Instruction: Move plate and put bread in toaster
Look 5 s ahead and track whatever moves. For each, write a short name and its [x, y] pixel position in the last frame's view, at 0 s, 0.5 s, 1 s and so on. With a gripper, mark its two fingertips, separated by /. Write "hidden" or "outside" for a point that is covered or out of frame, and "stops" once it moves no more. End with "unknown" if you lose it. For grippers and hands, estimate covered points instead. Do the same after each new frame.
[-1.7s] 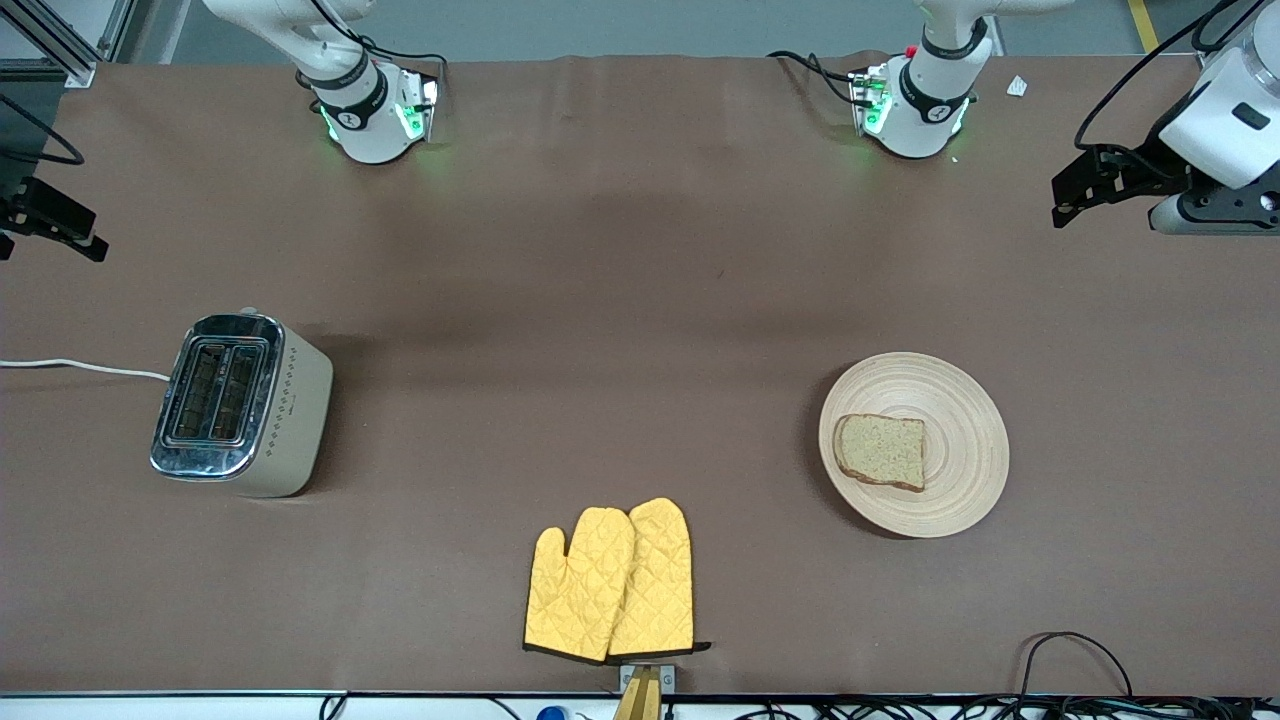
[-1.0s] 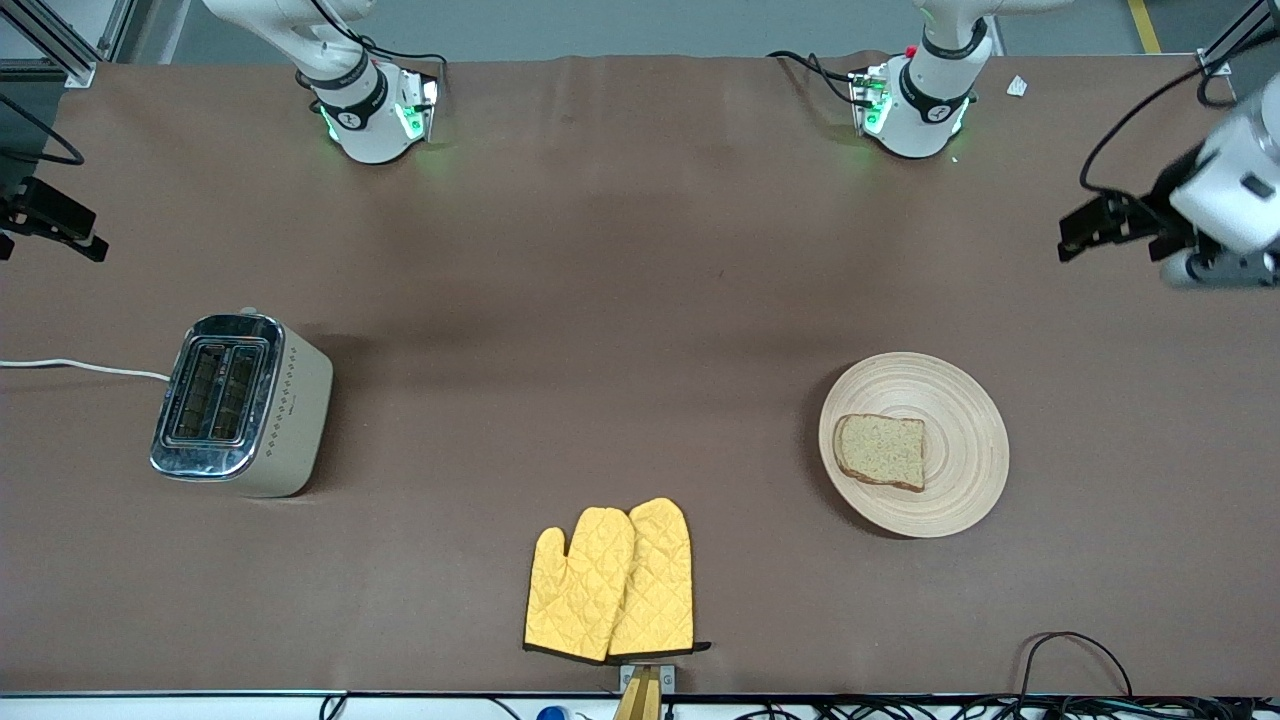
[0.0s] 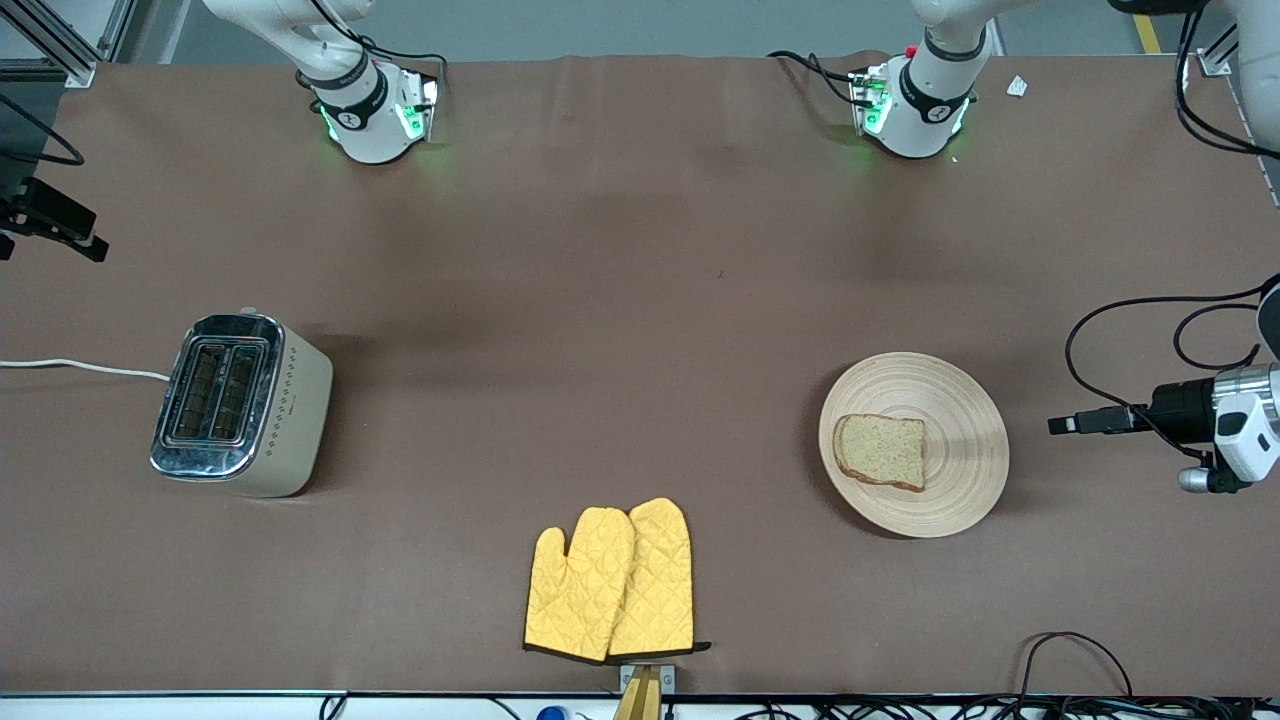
round wooden plate: [914, 444] [914, 444] [913, 444] [911, 445] [880, 441] [774, 419] [660, 391] [595, 368] [584, 372] stops
slice of bread: [882, 450] [882, 450] [881, 450] [878, 452] [846, 449] [738, 423] [628, 391] [565, 370] stops
robot's left gripper: [1051, 428]/[1080, 426] [1016, 443]/[1029, 445] [994, 446]/[1002, 446] [984, 444]/[986, 445] [973, 447]/[974, 448] [851, 434]/[852, 436] [732, 413]/[734, 415] [666, 388]/[668, 391] [652, 388]/[654, 390] [660, 397]/[671, 406] [816, 429]/[831, 452]
robot's right gripper: [13, 252]/[101, 254] [13, 252]/[101, 254] [13, 252]/[101, 254] [13, 252]/[101, 254] [13, 252]/[101, 254] [13, 252]/[101, 254] [13, 252]/[101, 254] [10, 259]/[98, 261] [13, 267]/[100, 269] [31, 276]/[117, 277] [178, 337]/[252, 333]

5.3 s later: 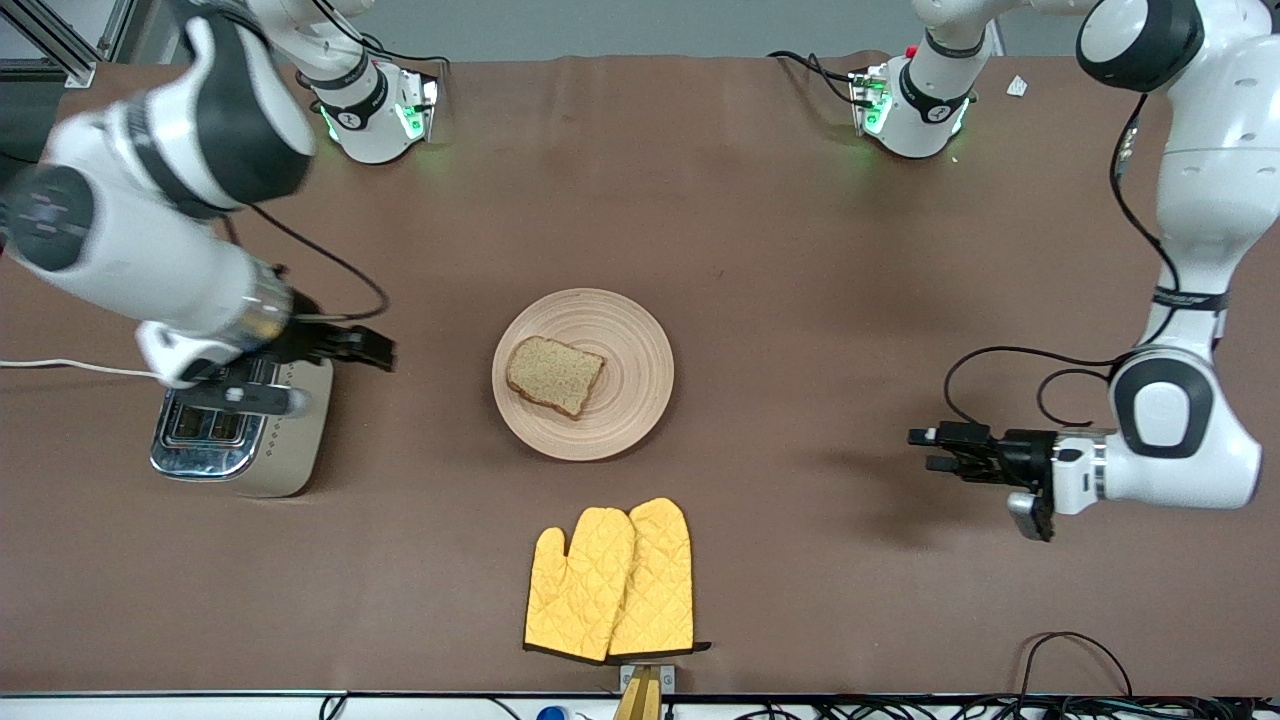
slice of bread: [556, 374] [556, 374] [556, 376] [557, 379] [563, 382] [542, 390] [458, 382] [332, 366] [231, 370] [220, 378] [210, 386]
robot's left gripper: [910, 437]/[927, 461] [962, 434]/[1006, 453] [998, 404]/[1063, 413] [1019, 353]/[1096, 357] [1055, 303]/[1139, 302] [1047, 256]/[1130, 254] [1046, 255]/[1129, 252] stops
robot's right gripper: [328, 358]/[393, 364] [464, 359]/[518, 370] [499, 355]/[537, 366] [511, 360]/[541, 368] [524, 364]/[525, 365] [508, 368]/[509, 368] [441, 358]/[442, 358] [289, 344]/[291, 344] [163, 353]/[165, 353] [132, 357]/[133, 357] [146, 372]/[147, 372]

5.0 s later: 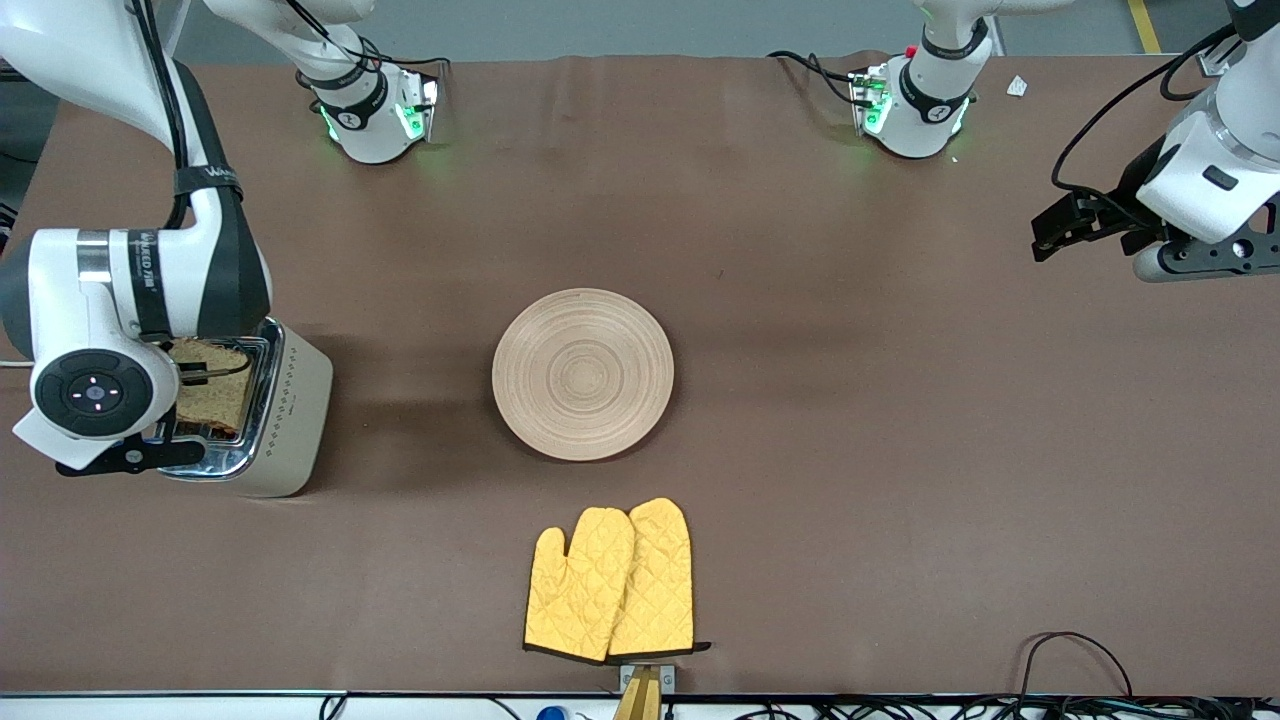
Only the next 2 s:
slice of bread: [210, 386] [219, 392] [229, 398] stops
robot's right gripper: [145, 372]/[146, 372] [154, 373]/[194, 374] [130, 341]/[207, 348] [73, 290]/[153, 296] [56, 280]/[136, 287]

